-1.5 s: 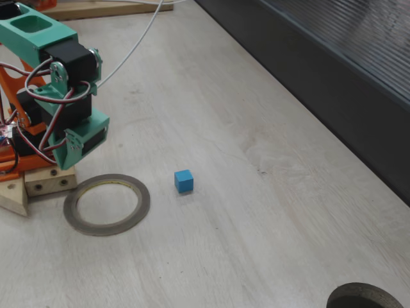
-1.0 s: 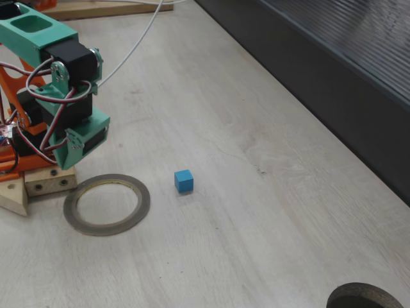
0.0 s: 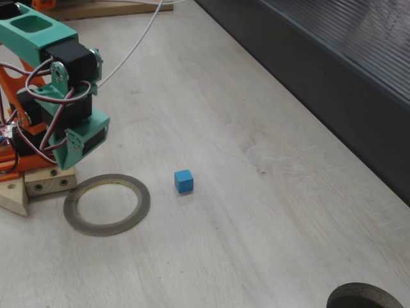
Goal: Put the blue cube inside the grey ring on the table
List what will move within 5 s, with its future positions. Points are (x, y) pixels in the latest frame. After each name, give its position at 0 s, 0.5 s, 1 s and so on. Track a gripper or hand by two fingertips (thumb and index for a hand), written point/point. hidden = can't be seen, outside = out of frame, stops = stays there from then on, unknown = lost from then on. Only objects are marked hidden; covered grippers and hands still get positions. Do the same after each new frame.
gripper: (76, 171)/(76, 171) (76, 171)/(76, 171) (87, 163)/(87, 163) (96, 149)/(96, 149) (105, 153)/(105, 153) (160, 171)/(160, 171) (180, 176)/(180, 176) (185, 175)/(185, 175) (185, 182)/(185, 183) (185, 183)/(185, 183) (187, 176)/(187, 176)

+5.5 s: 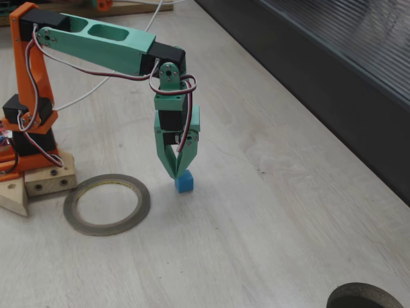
blue cube: (184, 181) (184, 181) (184, 181) (184, 181) (184, 181) (183, 181) (178, 182) (176, 182) (168, 182) (167, 181) (174, 162)
human hand: outside outside outside outside (90, 4)/(119, 4) (88, 9)/(119, 11) (92, 17)/(117, 12) (103, 21)/(115, 10) (101, 22)/(112, 11) (86, 18)/(102, 14) (78, 9)/(94, 3)
gripper: (187, 177)/(187, 177) (186, 177)/(186, 177) (187, 177)/(187, 177) (185, 178)/(183, 192) (170, 175)/(164, 200) (169, 175)/(163, 201) (163, 181)/(158, 206) (163, 181)/(157, 206) (163, 181)/(161, 194) (163, 181)/(160, 193) (177, 161)/(175, 173)

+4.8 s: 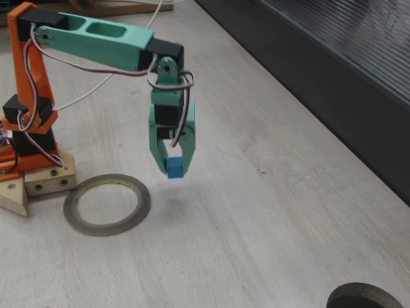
blue cube: (175, 167) (172, 153) (172, 153) (148, 166) (126, 177) (111, 182) (108, 184) (104, 185) (100, 187) stops
human hand: (78, 9)/(94, 3) outside outside outside outside outside outside (58, 13)/(70, 8) (59, 13)/(70, 9) (58, 14)/(70, 11) (58, 14)/(70, 13)
gripper: (172, 173)/(169, 185) (177, 161)/(175, 173) (177, 161)/(175, 173) (140, 176)/(135, 188) (130, 186)/(121, 198) (112, 188)/(102, 200) (103, 190)/(92, 201) (103, 190)/(92, 201) (99, 193)/(87, 204) stops

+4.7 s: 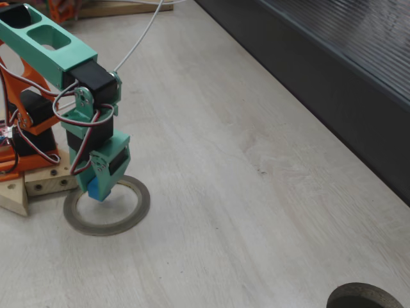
blue cube: (98, 189) (98, 189) (98, 189) (98, 189) (100, 199) stops
gripper: (98, 194)/(86, 205) (98, 194)/(86, 205) (98, 194)/(86, 205) (98, 194)/(85, 206) (98, 193)/(68, 219) (97, 192)/(66, 218) (74, 166)/(41, 190) (83, 163)/(49, 188) (77, 158)/(43, 182) (77, 158)/(49, 179) (77, 158)/(76, 158)

